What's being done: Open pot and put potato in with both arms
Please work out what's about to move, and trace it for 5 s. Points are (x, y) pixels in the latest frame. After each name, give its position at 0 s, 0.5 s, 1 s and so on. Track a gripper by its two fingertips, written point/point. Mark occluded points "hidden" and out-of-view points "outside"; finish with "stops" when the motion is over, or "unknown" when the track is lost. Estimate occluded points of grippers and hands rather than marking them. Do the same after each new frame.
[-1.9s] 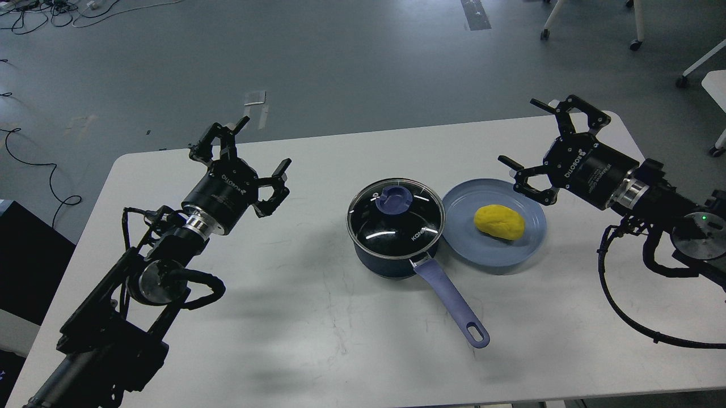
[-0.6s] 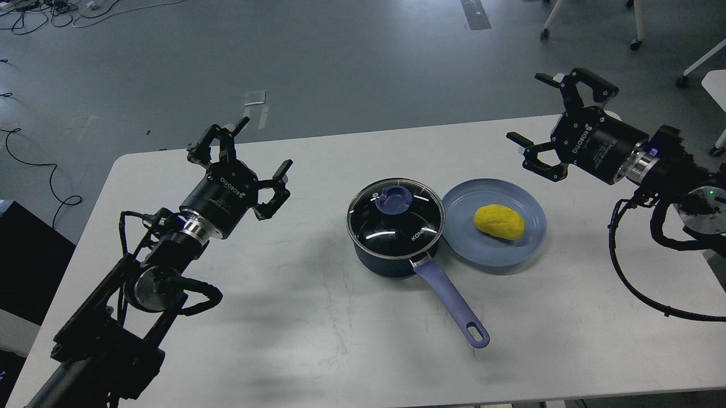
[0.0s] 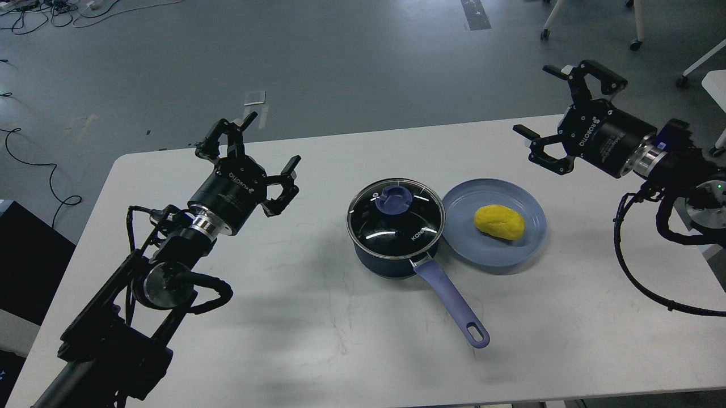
robot's left gripper: (253, 113)/(294, 152) (291, 82)/(280, 111) (410, 147)/(365, 125) (438, 190)/(398, 158) (448, 203)/(410, 172) (431, 198)/(394, 170) (424, 201)/(388, 173) (422, 217)/(387, 187) (419, 218)/(384, 189) (417, 216)/(388, 192) (415, 214)/(391, 194)
robot's right gripper: (543, 68)/(514, 123) (568, 59)/(535, 114) (594, 46)/(556, 99) (605, 40)/(566, 94) (616, 37)/(576, 91) (618, 39)/(578, 93) (620, 39)/(580, 93) (622, 37)/(582, 91) (626, 38)/(585, 92) (627, 44)/(588, 97) (631, 48)/(592, 100)

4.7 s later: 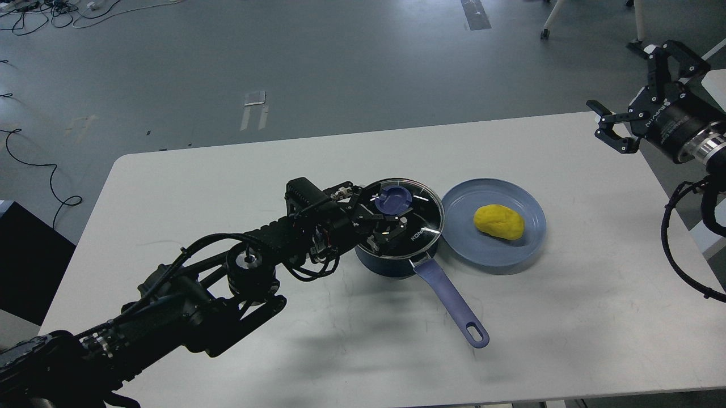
glass lid with blue knob: (395, 216) (395, 214) (393, 207) (340, 188) (275, 186) (273, 224) (280, 246) (292, 257) stops
robot's left gripper: (415, 215)/(390, 194) (416, 215)/(392, 195) (419, 213)/(396, 192) (354, 182)/(332, 161) (289, 198)/(266, 179) (292, 231)/(269, 215) (296, 247)/(272, 232) (308, 253)/(274, 233) (261, 79)/(246, 110) (229, 72)/(241, 119) (237, 77)/(253, 123)
robot's right gripper: (630, 46)/(591, 99) (630, 49)/(592, 101) (631, 49)/(592, 101) (630, 48)/(591, 100) (626, 49)/(588, 101) (629, 48)/(590, 100) (629, 51)/(591, 103) (629, 52)/(591, 104) (585, 53)/(574, 103) (522, 172)/(552, 149) (505, 218)/(528, 184)

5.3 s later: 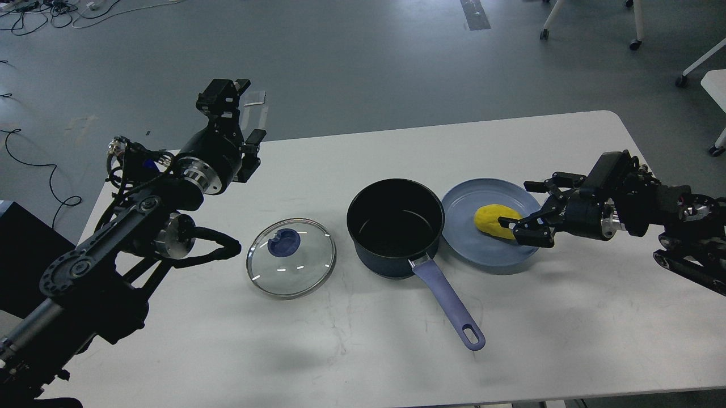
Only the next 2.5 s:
yellow potato: (499, 222) (499, 220) (485, 177) (427, 175) (387, 230) (377, 243)
robot's right gripper: (500, 224)/(523, 193) (488, 226)/(499, 212) (476, 192)/(484, 181) (407, 193)/(418, 174) (409, 207)/(433, 176) (457, 27)/(455, 75)

